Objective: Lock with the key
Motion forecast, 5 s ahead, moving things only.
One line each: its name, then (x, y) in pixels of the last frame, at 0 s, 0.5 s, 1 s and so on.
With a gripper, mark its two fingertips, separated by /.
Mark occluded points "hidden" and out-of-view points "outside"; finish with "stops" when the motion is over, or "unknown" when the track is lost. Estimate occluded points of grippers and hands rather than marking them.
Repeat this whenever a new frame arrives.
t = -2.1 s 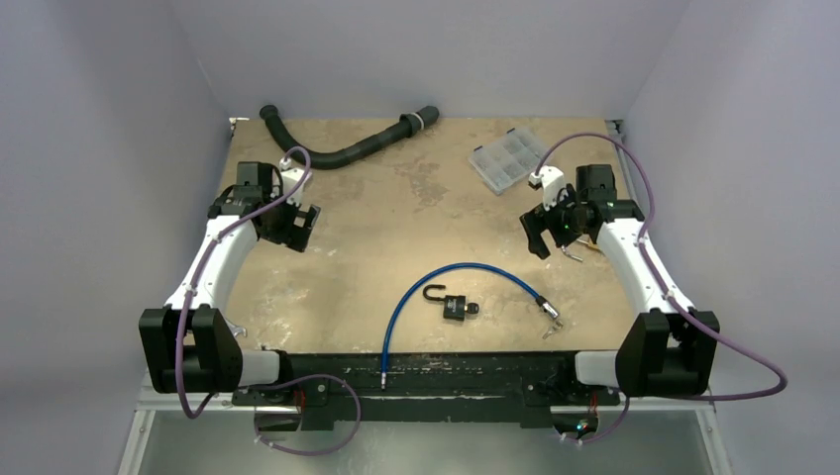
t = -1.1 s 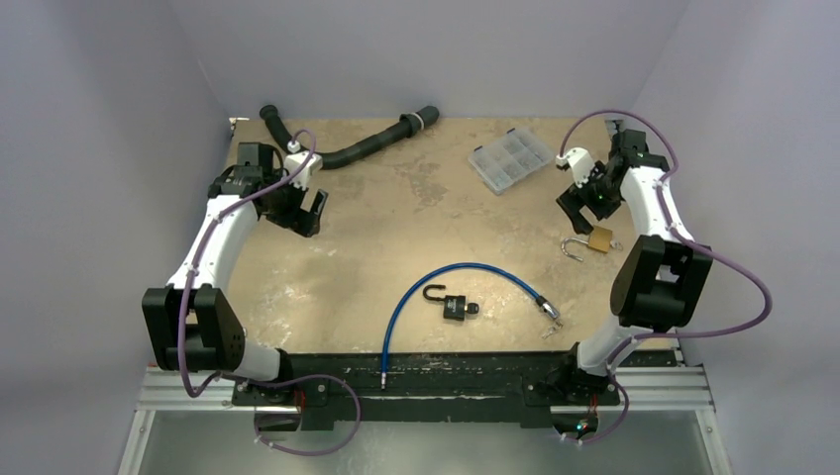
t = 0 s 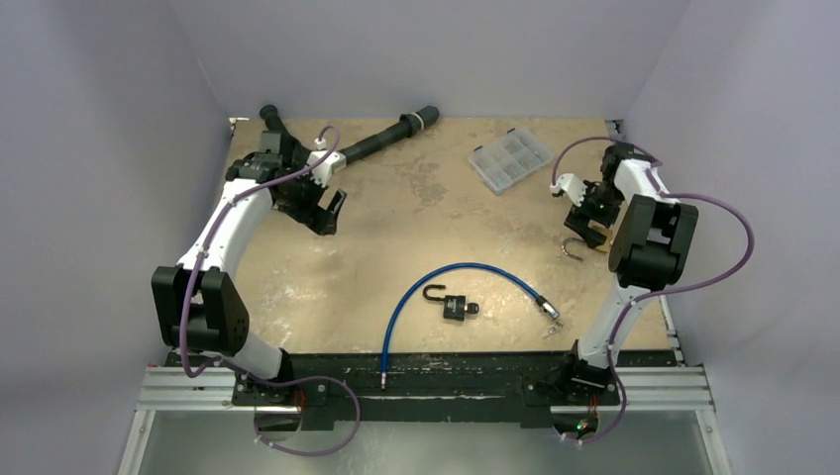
brass padlock: (593, 241) (593, 241) (573, 243) (536, 241) (507, 237) (483, 235) (458, 233) (449, 229) (450, 224) (445, 220) (439, 220)
small silver key: hidden hidden (585, 249) (561, 248) (532, 247) (507, 244) (483, 242) (475, 238) (476, 233) (470, 231) (457, 233)
robot's left gripper: (308, 213)/(335, 232) (311, 214)/(339, 233) (313, 211)/(340, 231) (320, 207)/(348, 225) (333, 203)/(361, 217) (367, 198)/(386, 203) (407, 211)/(420, 219) (423, 223)/(432, 228) (430, 225)/(430, 225) (429, 218)/(430, 218) (427, 216)/(427, 216)
robot's right gripper: (590, 246)/(602, 220) (592, 251)/(600, 229) (585, 251)/(594, 232) (533, 250)/(542, 232) (509, 242)/(518, 225) (480, 226)/(490, 209) (455, 237)/(463, 219) (449, 235)/(457, 217) (450, 230)/(457, 211) (445, 225)/(453, 201) (439, 208)/(449, 182)

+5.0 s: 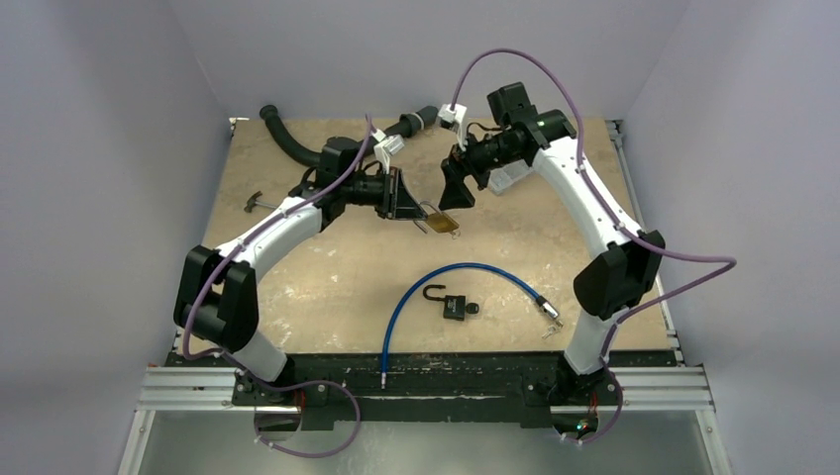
brass padlock: (438, 220) (431, 200) (425, 179) (429, 173) (429, 172) (428, 172) (424, 187) (427, 198) (425, 209) (422, 213) (419, 217)
small silver key: (455, 234) (449, 214) (446, 193) (451, 186) hidden hidden hidden hidden hidden hidden hidden
robot's left gripper: (427, 215)/(427, 216) (415, 185)/(415, 185) (411, 173)/(412, 173) (412, 167)/(412, 167) (411, 166)/(411, 166) (411, 167)/(411, 167) (383, 147)/(392, 168) (396, 177)/(401, 209) (410, 184)/(412, 205) (413, 193)/(414, 205) (413, 203)/(414, 206)
robot's right gripper: (439, 205)/(449, 179) (452, 173)/(471, 136) (445, 207)/(460, 178) (440, 201)/(450, 163) (428, 195)/(434, 167) (425, 187)/(426, 180) (426, 202)/(427, 196) (432, 212)/(433, 207) (430, 222)/(431, 217) stops

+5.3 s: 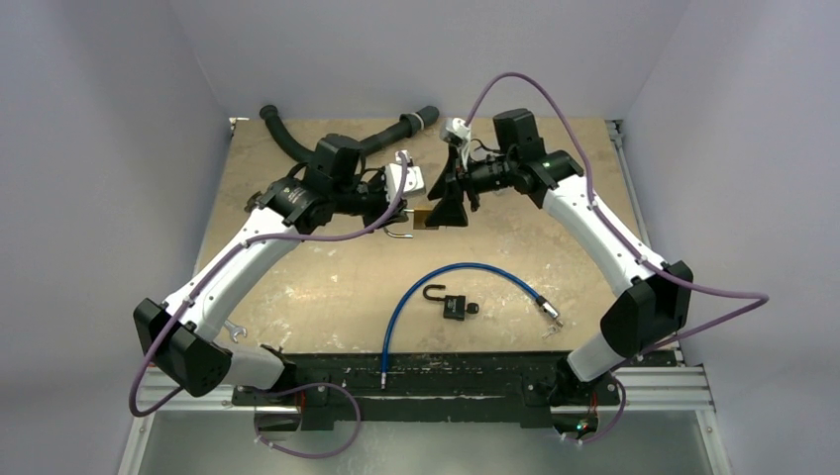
brass padlock: (417, 220) (425, 204) (433, 188) (436, 188) (434, 189) (439, 168) (441, 155) stops
robot's left gripper: (408, 213)/(409, 216) (413, 197)/(414, 201) (421, 184)/(422, 187) (425, 183)/(426, 187) (423, 185)/(424, 188) (391, 133)/(401, 155) (400, 140)/(401, 155) (400, 146)/(403, 155) (411, 153)/(412, 155) stops
robot's right gripper: (426, 222)/(428, 198) (437, 219)/(439, 182) (432, 210)/(432, 182) (430, 205)/(430, 192) (428, 201)/(428, 195) (432, 175)/(432, 172) (434, 163)/(433, 159) stops

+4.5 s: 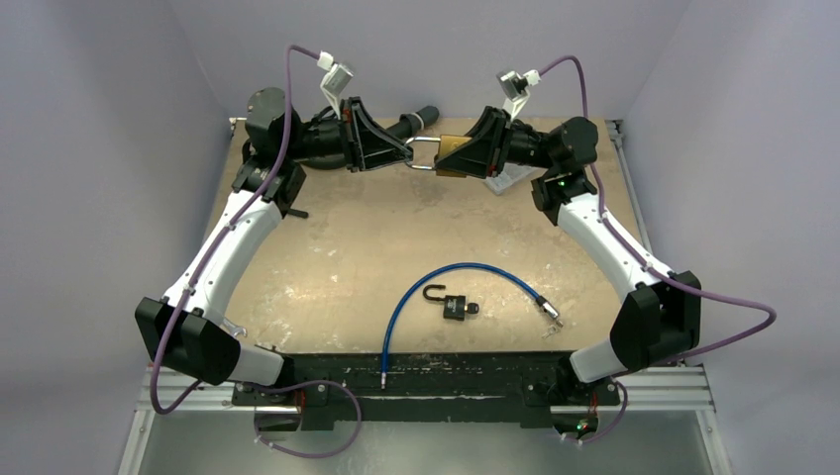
robot's left gripper: (414, 153)/(414, 154) (418, 154)/(418, 155) (422, 158)/(422, 158) (426, 161)/(426, 162) (429, 164)/(429, 165) (431, 168)/(431, 169) (415, 164)/(416, 165) (413, 151)/(415, 153) (403, 142)/(413, 148) (409, 146)/(418, 151) (414, 148)/(418, 150)
robot's right gripper: (437, 165)/(435, 161) (438, 165)/(437, 161) (437, 168)/(435, 164) (437, 170)/(435, 166) (436, 173)/(434, 169) (434, 176)/(432, 172) (428, 176)/(427, 173) (425, 169)/(425, 166) stops

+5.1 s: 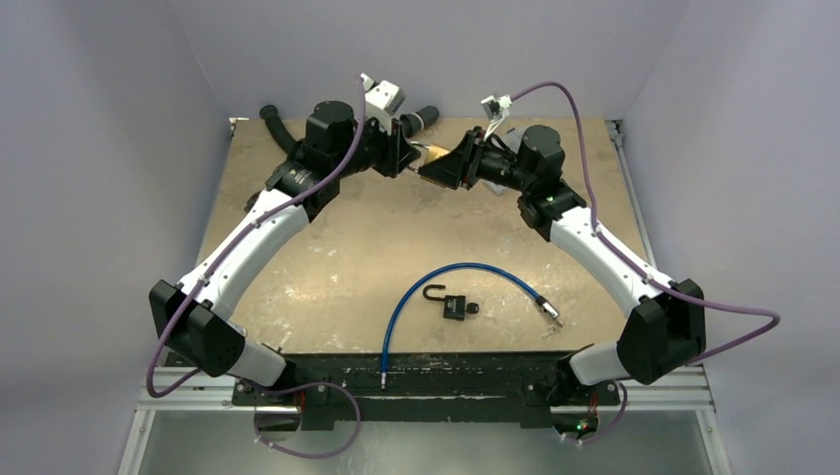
brass padlock: (430, 163) (421, 160) (419, 162) (424, 168) (424, 177) (416, 178) (415, 176) (414, 175) (412, 173) (399, 162) (384, 142)
small silver key: hidden hidden hidden (446, 188) (448, 194) (440, 193) (437, 192) (437, 189) (436, 189) (435, 185) (480, 185)
robot's left gripper: (414, 149)/(417, 150) (403, 147)/(406, 149) (405, 145)/(407, 147) (414, 150)/(415, 152) (417, 166)/(417, 170) (412, 168)/(412, 169) (408, 165)/(408, 166) (408, 163)/(408, 164) (407, 161)/(407, 162) (393, 150)/(393, 151) (377, 127)/(377, 128)
robot's right gripper: (419, 171)/(424, 167) (418, 182)/(426, 170) (427, 181)/(431, 172) (431, 180)/(431, 178) (432, 188)/(432, 185) (439, 191)/(438, 180) (446, 196)/(447, 183) (440, 194)/(440, 186) (436, 186)/(436, 186) (441, 186)/(441, 186) (480, 186)/(480, 186)

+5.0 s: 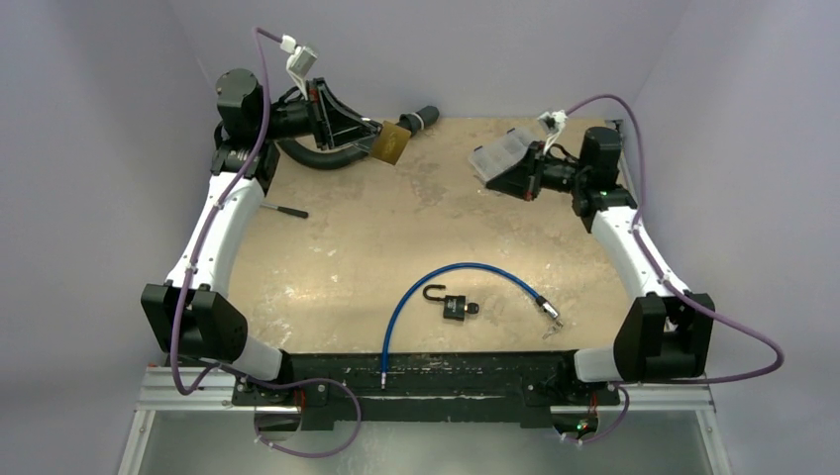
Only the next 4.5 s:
brass padlock: (383, 140) (383, 153) (386, 163) (391, 173) (404, 185) (412, 192) (421, 202) (427, 204) (429, 205) (447, 200)
small silver key: (484, 185) (553, 194) (578, 206) (585, 214) (585, 214) (585, 214) hidden (585, 214) stops
robot's left gripper: (377, 128)/(377, 128) (379, 142)/(380, 142) (382, 150)/(383, 151) (388, 162)/(389, 162) (400, 173)/(401, 173) (409, 181)/(410, 181) (420, 193)/(421, 193) (424, 194)/(425, 194) (432, 194)/(433, 193) (429, 191)/(439, 191)
robot's right gripper: (487, 184)/(487, 184) (557, 196)/(557, 196) (580, 204)/(580, 204) (584, 210)/(589, 210) (580, 186)/(613, 180) (493, 173)/(522, 145) (442, 210)/(462, 175) (422, 224)/(440, 189) (421, 221)/(438, 190) (432, 219)/(448, 194)

